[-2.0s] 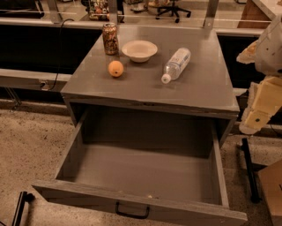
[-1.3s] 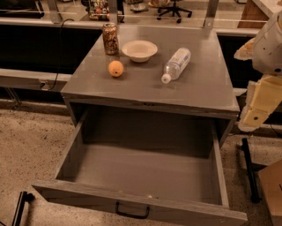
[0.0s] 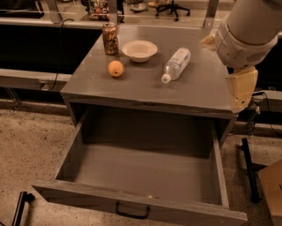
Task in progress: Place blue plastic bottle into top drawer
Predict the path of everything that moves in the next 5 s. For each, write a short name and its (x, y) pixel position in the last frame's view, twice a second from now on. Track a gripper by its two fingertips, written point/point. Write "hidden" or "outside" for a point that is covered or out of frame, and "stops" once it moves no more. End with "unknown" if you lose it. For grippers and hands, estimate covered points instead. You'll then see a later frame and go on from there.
clear plastic bottle with blue label: (177, 65) (177, 65) (177, 65) (177, 65) (177, 65) (177, 65) (177, 65) (176, 64) (176, 64) (179, 62) (191, 59)
robot gripper with yellow fingers: (200, 45)/(235, 111) (195, 47)/(238, 108) (179, 55)/(230, 104) (171, 56)/(225, 92) (166, 57)/(219, 86) (160, 60)/(211, 83) (153, 63)/(201, 82) (155, 63)/(193, 78) (158, 64)/(185, 75) (163, 63)/(184, 72) (176, 61)/(197, 71)

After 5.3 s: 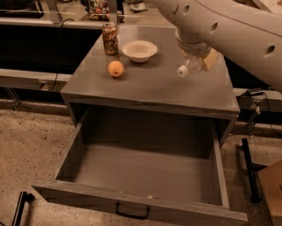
clear plastic bottle with blue label: (199, 56) (193, 65) (188, 74) (186, 84) (193, 91) (189, 115) (185, 137) (177, 151) (162, 154) (147, 158) (137, 158)
robot gripper with yellow fingers: (185, 59)/(206, 70) (179, 69)/(202, 80) (173, 79)/(198, 91) (169, 89)/(196, 102) (177, 96)/(204, 110) (173, 121)/(199, 133) (170, 141)/(196, 153) (163, 155)/(190, 166) (150, 159)/(175, 167) (137, 163)/(161, 168) (129, 165)/(152, 166)

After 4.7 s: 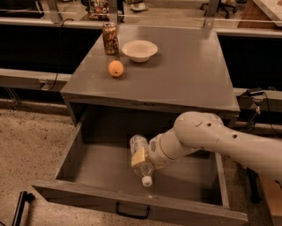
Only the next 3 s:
clear plastic bottle with blue label: (141, 159) (137, 158) (137, 158) (135, 159) (132, 161) stops
robot gripper with yellow fingers: (133, 165)/(156, 168) (129, 165)/(152, 166) (128, 165)/(152, 166) (122, 164)/(153, 166) (105, 159)/(156, 166) (95, 154)/(152, 163) (98, 136)/(159, 155)

